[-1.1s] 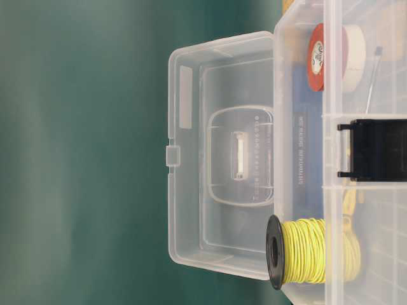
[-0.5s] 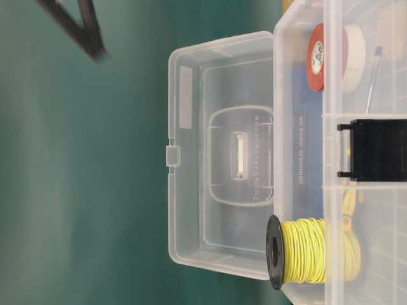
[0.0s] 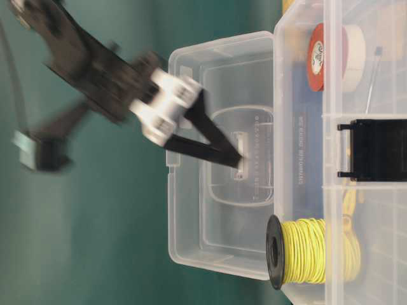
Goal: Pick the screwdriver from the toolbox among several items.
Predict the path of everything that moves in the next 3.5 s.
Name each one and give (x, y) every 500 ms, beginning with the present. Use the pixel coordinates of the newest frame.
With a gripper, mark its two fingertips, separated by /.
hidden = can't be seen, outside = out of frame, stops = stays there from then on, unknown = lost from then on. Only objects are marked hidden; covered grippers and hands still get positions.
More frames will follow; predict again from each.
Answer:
yellow and black screwdriver: (361, 151) (358, 155) (350, 150) (225, 130) (343, 172) hidden hidden hidden
black robot gripper: (240, 167)/(244, 159) (365, 177)/(356, 173) (359, 173)/(352, 170) (230, 162)/(232, 154) (359, 212)/(361, 200) (345, 188)/(350, 174) (267, 137)/(278, 120) (190, 86)/(205, 67)

